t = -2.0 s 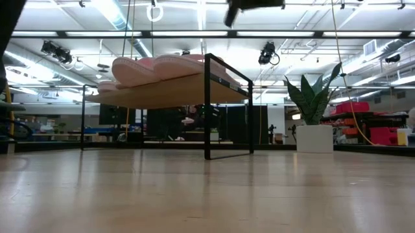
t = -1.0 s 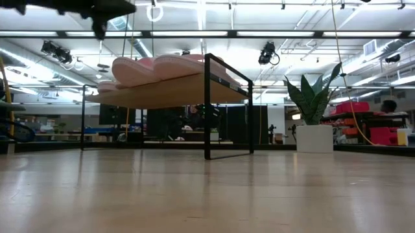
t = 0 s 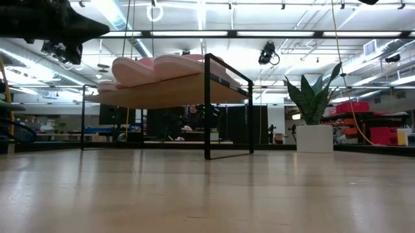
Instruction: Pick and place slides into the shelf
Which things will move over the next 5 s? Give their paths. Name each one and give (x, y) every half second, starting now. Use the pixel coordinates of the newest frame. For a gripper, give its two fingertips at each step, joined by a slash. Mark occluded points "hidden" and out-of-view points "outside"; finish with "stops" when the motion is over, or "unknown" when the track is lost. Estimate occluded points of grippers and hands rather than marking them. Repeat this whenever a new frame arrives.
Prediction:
robot's left gripper: (110, 30)/(110, 30) (107, 38)/(107, 38) (110, 43)/(110, 43) (110, 57)/(110, 57) (110, 59)/(110, 58) (110, 57)/(110, 56) stops
robot's right gripper: outside outside outside outside outside (337, 6)/(337, 6) (330, 31)/(330, 31) (341, 23)/(341, 23) (330, 40)/(330, 40) (323, 45)/(323, 45) (322, 39)/(322, 39)

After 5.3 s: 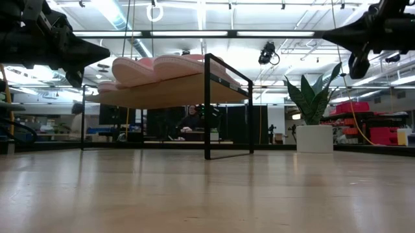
robot's right gripper: (322, 36)/(322, 36) (322, 35)/(322, 35) (322, 44)/(322, 44) (322, 59)/(322, 59) stops

